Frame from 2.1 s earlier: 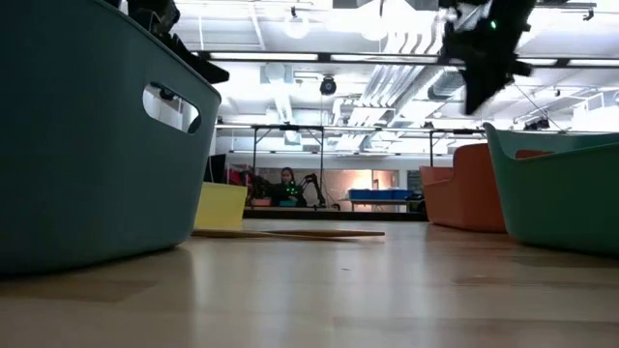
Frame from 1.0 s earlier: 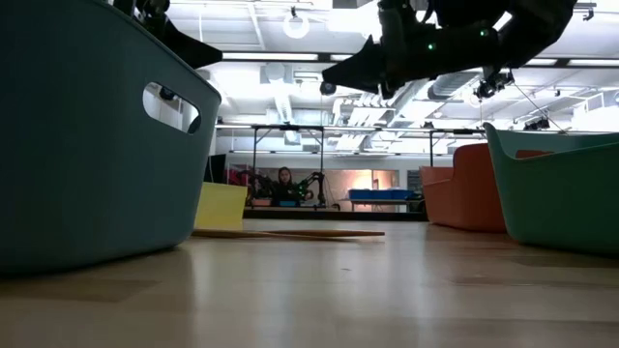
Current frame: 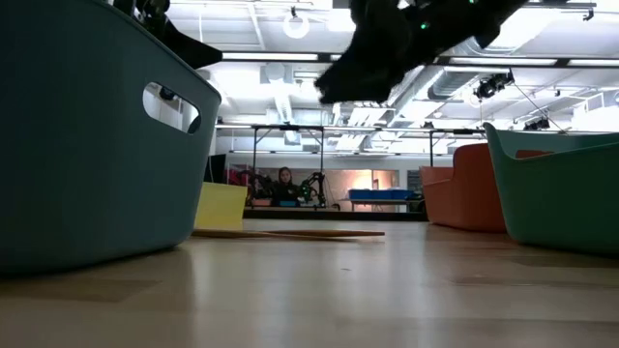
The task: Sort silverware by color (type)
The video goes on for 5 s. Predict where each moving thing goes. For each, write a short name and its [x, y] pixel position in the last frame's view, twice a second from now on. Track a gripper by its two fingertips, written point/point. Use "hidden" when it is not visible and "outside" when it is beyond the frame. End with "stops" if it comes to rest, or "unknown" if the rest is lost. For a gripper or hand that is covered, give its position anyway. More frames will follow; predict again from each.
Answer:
robot's right gripper: [315, 86]/[319, 100] [300, 184]/[301, 185] [299, 204]/[304, 204] [301, 232]/[306, 228] [299, 231]/[302, 230] [299, 226]/[301, 224] [293, 215]/[296, 214] [293, 215]/[295, 216] [297, 218]/[299, 218] [300, 241]/[302, 239] [311, 249]/[312, 248]

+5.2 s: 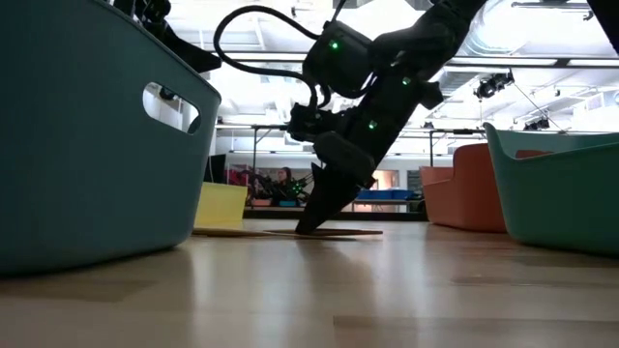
orange plastic knife: [313, 232] [332, 232] [351, 213] [360, 221] [364, 230] [364, 230] [364, 230] [364, 230] [363, 230] [371, 218] [323, 134]
robot's left gripper: [222, 49]/[222, 49] [222, 49]/[222, 49] [221, 52]/[221, 52] [221, 53]/[221, 53] [221, 54]/[221, 54] [220, 59]/[220, 59] [219, 61]/[219, 61] [219, 62]/[219, 62] [219, 63]/[219, 63] [218, 60]/[218, 60] [218, 58]/[218, 58]
robot's right gripper: [313, 249]/[313, 249] [317, 243]/[317, 243] [346, 209]/[346, 209] [363, 187]/[363, 187] [337, 172]/[337, 172] [369, 196]/[375, 199] [376, 218]/[387, 219] [385, 243]/[390, 241] [388, 240]/[388, 240] [386, 221]/[386, 221] [307, 139]/[307, 139]

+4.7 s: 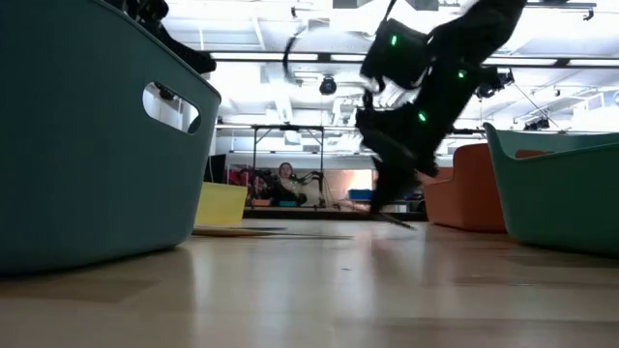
orange plastic knife: [374, 213] [288, 81] [279, 60] [264, 57] [248, 58] [233, 61] [220, 66] [195, 58] [179, 53] [180, 56] hidden
robot's left gripper: [216, 53]/[216, 53] [220, 56]/[220, 56] [248, 50]/[248, 42] [256, 48]/[255, 33] [258, 47]/[257, 35] [258, 51]/[258, 50] [234, 58]/[234, 57] [194, 44]/[194, 44] [197, 54]/[197, 54] stops
robot's right gripper: [372, 214]/[372, 214] [295, 100]/[295, 100] [289, 82]/[289, 82] [267, 77]/[267, 77] [260, 89]/[260, 89] [260, 92]/[261, 92] [283, 113]/[296, 116] [335, 100]/[346, 107] [346, 68]/[349, 84] stops

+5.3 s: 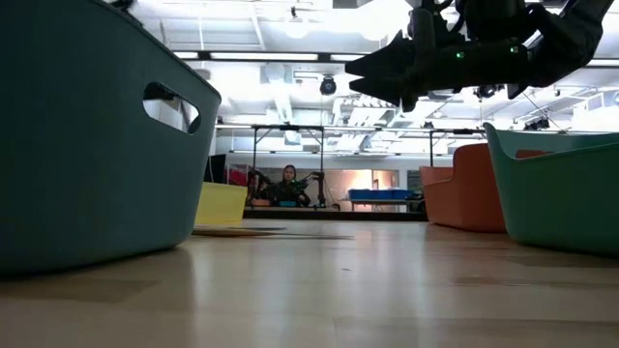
robot's left gripper: [190, 80]/[191, 80] [191, 113]/[191, 113] [184, 143]/[184, 143] [181, 161]/[181, 161] [177, 165]/[179, 164] [174, 168]/[177, 167] [171, 172]/[177, 170] [174, 167]/[181, 165] [211, 83]/[210, 77] [204, 83]/[204, 83] [176, 91]/[176, 91]
robot's right gripper: [346, 69]/[348, 84] [346, 84]/[352, 98] [347, 92]/[353, 107] [347, 93]/[353, 108] [347, 93]/[353, 108] [347, 93]/[353, 108] [347, 93]/[353, 108] [347, 93]/[354, 108] [347, 93]/[354, 107] [348, 98]/[357, 111] [348, 91]/[356, 104]

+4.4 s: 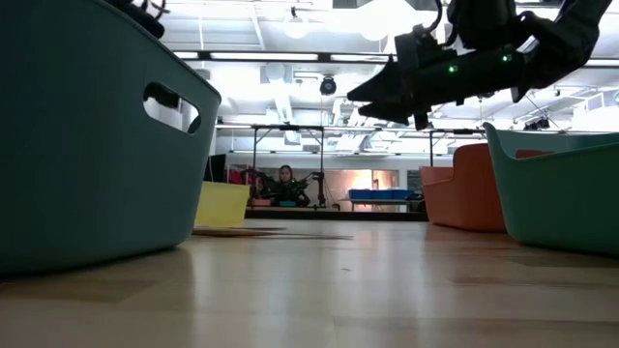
robot's left gripper: [207, 73]/[207, 73] [178, 86]/[178, 86] [155, 143]/[155, 143] [171, 180]/[171, 180] [185, 171]/[185, 171] [218, 147]/[218, 147] [235, 159]/[235, 159] [218, 149]/[220, 144] [213, 189]/[215, 190] [214, 202]/[218, 203] [208, 214]/[212, 216]

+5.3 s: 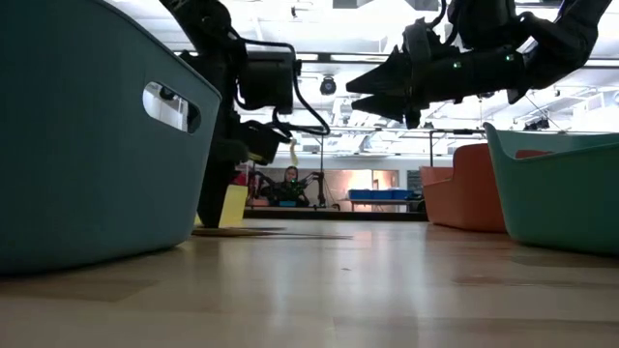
teal plastic knife: [225, 228] [232, 197] [239, 167] [230, 89] [236, 78] [250, 64] [260, 62] [270, 59] [279, 59] [283, 62] [286, 64]
robot's left gripper: [203, 223]/[205, 226] [215, 217]/[215, 217] [235, 169]/[235, 169] [234, 72]/[234, 72] [238, 53]/[238, 53] [249, 44]/[249, 44] [274, 35]/[274, 35] [275, 32]/[275, 32] [275, 34]/[275, 34] [275, 43]/[274, 42] [244, 68]/[243, 57]
robot's right gripper: [347, 89]/[351, 104] [347, 89]/[351, 104] [347, 89]/[351, 104] [347, 89]/[351, 104] [347, 88]/[351, 104] [347, 88]/[350, 103] [306, 89]/[310, 105] [275, 82]/[282, 97] [269, 95]/[272, 100] [273, 106]/[273, 107] [316, 105]/[317, 106]

